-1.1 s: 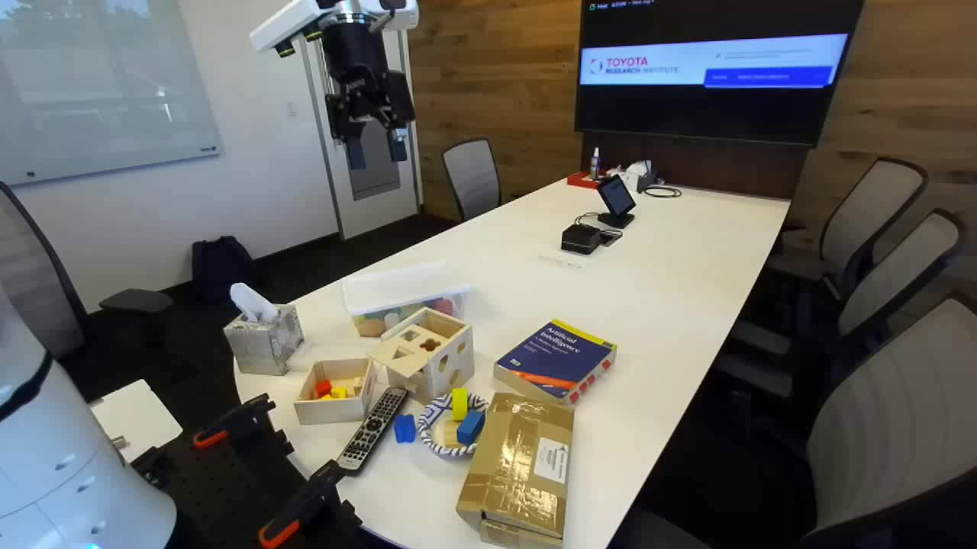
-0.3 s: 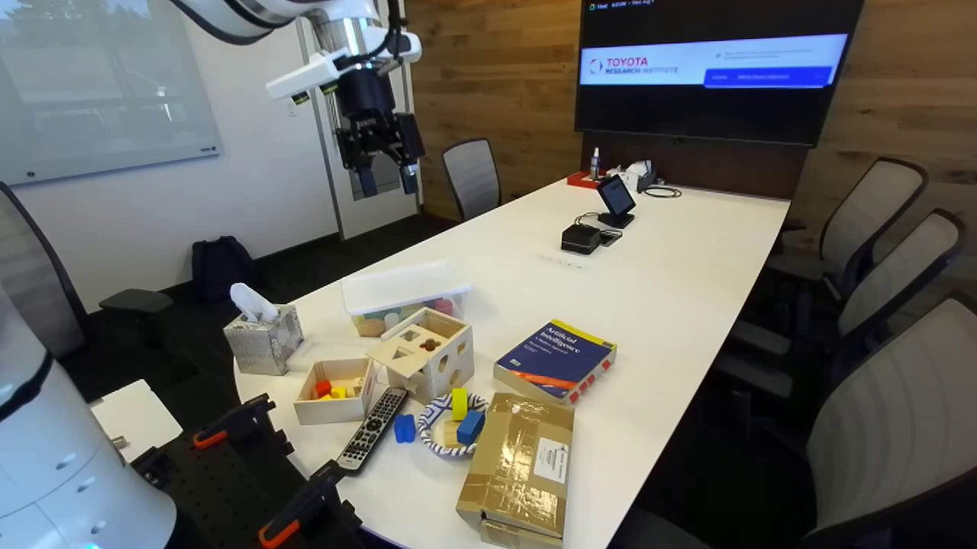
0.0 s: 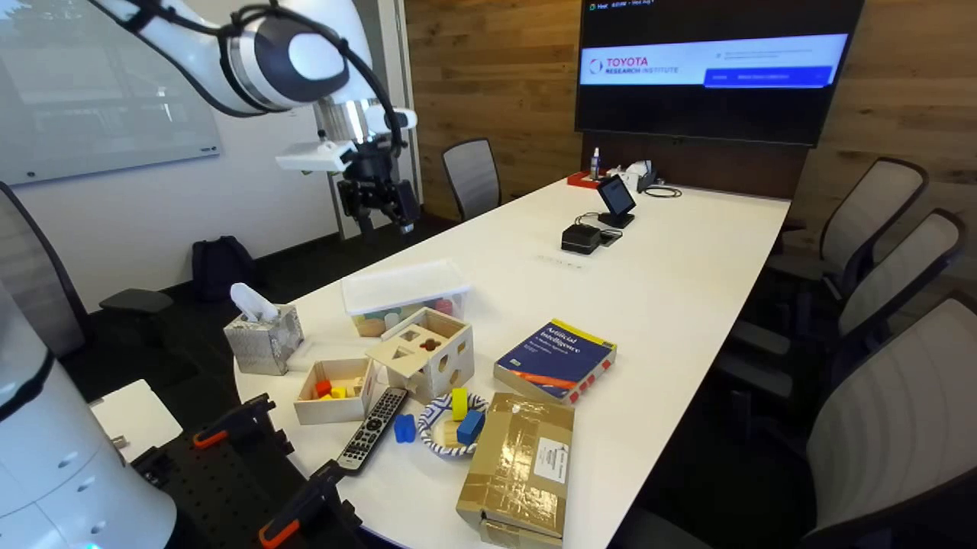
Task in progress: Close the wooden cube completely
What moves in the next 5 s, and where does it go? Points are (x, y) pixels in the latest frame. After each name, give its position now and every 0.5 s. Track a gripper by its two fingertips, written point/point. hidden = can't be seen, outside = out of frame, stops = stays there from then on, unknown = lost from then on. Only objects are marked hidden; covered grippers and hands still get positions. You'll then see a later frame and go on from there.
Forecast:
wooden lid with shape cutouts: (408, 348) (408, 348) (408, 348) (408, 348) (411, 345) (426, 335) (435, 329) stops
gripper: (407, 246)/(372, 241) (400, 313)/(373, 297) (377, 356)/(358, 334) (362, 381)/(349, 355) (377, 395)/(364, 369) (403, 388)/(386, 364) (415, 378)/(397, 357) (422, 373)/(402, 353) (425, 368)/(403, 349) (419, 363)/(394, 345) (420, 340)/(392, 326)

